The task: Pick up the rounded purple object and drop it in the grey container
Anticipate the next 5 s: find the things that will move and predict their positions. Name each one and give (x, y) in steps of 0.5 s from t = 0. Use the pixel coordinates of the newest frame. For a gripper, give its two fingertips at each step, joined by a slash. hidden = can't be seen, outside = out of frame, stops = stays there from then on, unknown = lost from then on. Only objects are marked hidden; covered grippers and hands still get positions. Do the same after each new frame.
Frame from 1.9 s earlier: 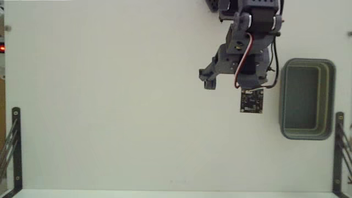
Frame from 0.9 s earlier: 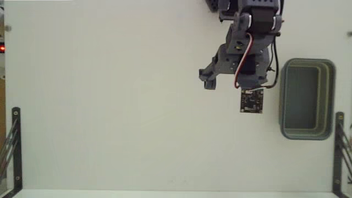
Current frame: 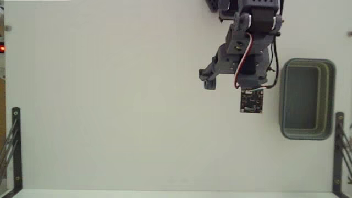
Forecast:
purple ball: hidden hidden (135, 57) (134, 62) (132, 68) (130, 73) stops

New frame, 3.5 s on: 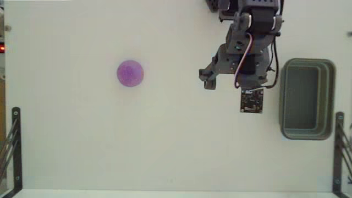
gripper: (237, 79)/(237, 34) (237, 79)/(237, 34) (237, 79)/(237, 34) (237, 79)/(237, 34) (237, 79)/(237, 34) (237, 79)/(237, 34) (237, 79)/(237, 34) (237, 79)/(237, 34) (237, 79)/(237, 34) (231, 79)/(234, 34) (214, 76)/(227, 33)

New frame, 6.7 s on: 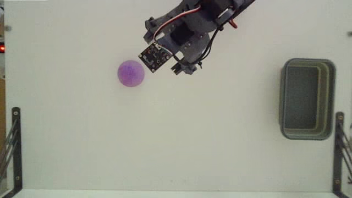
gripper: (172, 50)/(207, 23) (172, 50)/(207, 23) (169, 47)/(206, 22) (169, 47)/(206, 22) (169, 47)/(206, 22) (162, 54)/(198, 28) (156, 60)/(192, 34) (149, 67)/(186, 40) (143, 72)/(180, 45) (138, 76)/(175, 50) (138, 77)/(175, 50)

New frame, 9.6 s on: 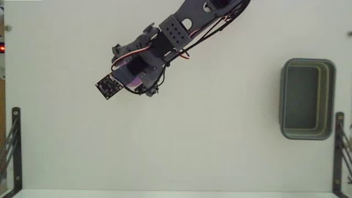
gripper: (133, 77)/(169, 53) (134, 77)/(169, 53) (134, 76)/(169, 53) (133, 77)/(168, 54) (133, 77)/(167, 54) (133, 77)/(166, 55) (133, 77)/(165, 56) (133, 77)/(163, 57) (133, 78)/(162, 59) (133, 78)/(160, 60) (132, 78)/(159, 61)

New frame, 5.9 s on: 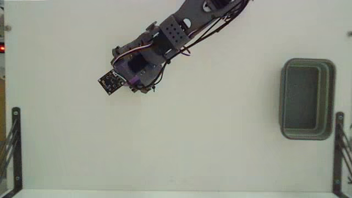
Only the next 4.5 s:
gripper: (132, 78)/(155, 63) (132, 78)/(154, 64) (132, 79)/(152, 65) (132, 79)/(150, 66) (132, 79)/(148, 68) (132, 79)/(147, 69) stops

